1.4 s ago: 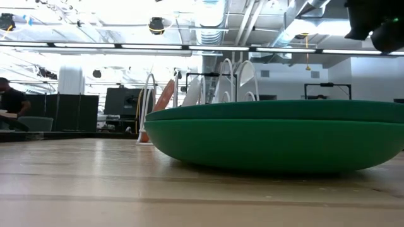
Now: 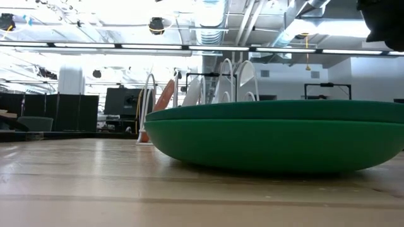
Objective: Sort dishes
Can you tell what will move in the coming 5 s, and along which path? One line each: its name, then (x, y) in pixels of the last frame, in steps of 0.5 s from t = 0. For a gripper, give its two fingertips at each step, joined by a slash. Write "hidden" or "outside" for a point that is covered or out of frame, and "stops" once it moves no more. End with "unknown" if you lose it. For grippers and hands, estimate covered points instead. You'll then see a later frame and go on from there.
robot's right gripper: outside outside (290, 5)/(290, 5) outside outside outside outside outside outside outside outside

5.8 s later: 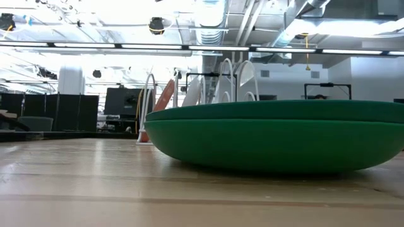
magenta plate: hidden hidden hidden hidden hidden hidden (239, 0) (235, 0) (230, 0) hidden (203, 0)

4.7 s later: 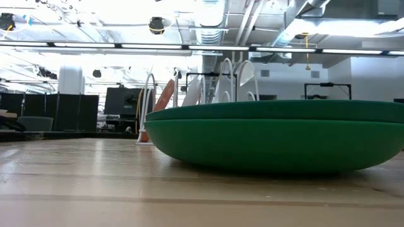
magenta plate: hidden (203, 0) (194, 9) (186, 18) (182, 27) (183, 36) (180, 47) (180, 56) (181, 68) (182, 86) (182, 99)
robot's left gripper: outside outside outside outside outside (181, 10)/(181, 10) (179, 18)/(178, 19) (179, 25)/(179, 26) (182, 36)/(181, 36) (187, 59)/(187, 59) (189, 71)/(188, 71)
robot's right gripper: outside outside outside outside outside (260, 3)/(271, 5) (257, 15)/(269, 14) (255, 15)/(267, 16) (255, 13)/(266, 14) stops

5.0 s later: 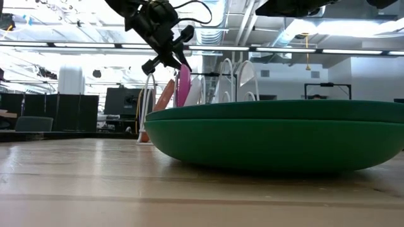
magenta plate: (182, 99) (184, 101) (184, 102) (184, 102) (184, 103) (186, 103) (187, 104) (190, 104) stops
white wire dish rack: (199, 104) (201, 104) (201, 104) (201, 104) (201, 104) (203, 104) (205, 104) (208, 104) stops
orange plate: (158, 110) (159, 110) (160, 110) (160, 110) (160, 110) (162, 110) (164, 110) (167, 110) stops
white plate: (188, 107) (190, 107) (191, 107) (191, 107) (191, 107) (193, 107) (196, 107) (199, 107) stops
robot's left gripper: (189, 71)/(188, 71) (195, 64)/(190, 70) (198, 53)/(187, 65) (196, 38)/(186, 50) (190, 48)/(182, 57) (189, 63)/(187, 66) (190, 74)/(190, 74) (197, 71)/(197, 71) (195, 29)/(195, 29) (155, 24)/(155, 24) outside
robot's right gripper: (255, 11)/(266, 12) (255, 11)/(266, 12) (255, 12)/(266, 13) (255, 14)/(265, 14) (255, 13)/(265, 14) (255, 13)/(265, 14) (255, 15)/(265, 15) (255, 15)/(265, 15) (255, 13)/(266, 13) (253, 0)/(264, 10) outside

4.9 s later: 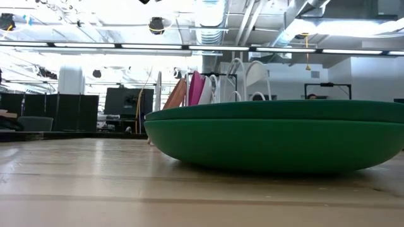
magenta plate: (193, 105) (193, 105) (193, 105) (193, 105) (192, 105) (192, 105) (188, 105) (183, 104) (179, 104) stops
white wire dish rack: (211, 104) (211, 104) (211, 104) (211, 104) (210, 104) (208, 104) (205, 104) (201, 104) (197, 104) stops
orange plate: (169, 110) (169, 110) (169, 110) (169, 110) (168, 110) (167, 110) (164, 110) (161, 110) (157, 110) stops
white plate: (201, 107) (201, 107) (201, 107) (201, 107) (200, 107) (199, 107) (196, 107) (191, 107) (187, 107) stops
robot's left gripper: outside (156, 25)/(156, 25) (157, 55)/(157, 55) (156, 60)/(156, 60) (153, 63)/(158, 63) (148, 78)/(160, 79) (142, 78)/(154, 81) (139, 76)/(149, 82) (127, 60)/(137, 64) (108, 63)/(117, 68) (115, 90)/(119, 91)

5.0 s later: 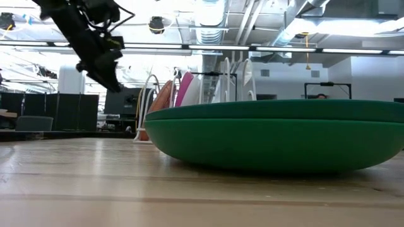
dark teal plate: (280, 128) (280, 128) (280, 128) (280, 128) (279, 128) (275, 126) (272, 126) (272, 126) (271, 127) (265, 126) (270, 124)
green plate: (278, 144) (278, 144) (278, 144) (278, 144) (278, 144) (274, 144) (270, 144) (272, 144) (271, 144) (266, 144) (271, 145)
robot's left gripper: (115, 90)/(119, 91) (107, 47)/(107, 46) (93, 28)/(93, 28) (93, 15)/(93, 15) (97, 22)/(97, 22) (101, 31)/(101, 31) stops
robot's right gripper: outside outside (282, 20)/(291, 46) (308, 51)/(325, 80) (340, 77)/(361, 103) (338, 99)/(360, 120) (332, 81)/(353, 106) (331, 115)/(352, 132) (310, 118)/(330, 132) (312, 124)/(324, 131) (306, 131)/(316, 138)

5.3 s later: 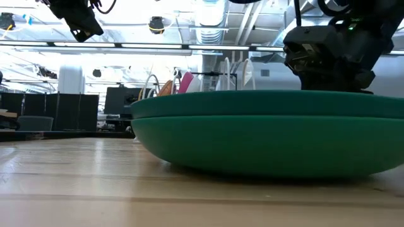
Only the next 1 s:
dark teal plate: (278, 122) (268, 127) (260, 132)
green plate: (278, 146) (266, 146) (257, 146)
robot's right gripper: (297, 131)/(309, 139) (293, 131)/(294, 132) (282, 120)/(283, 121)

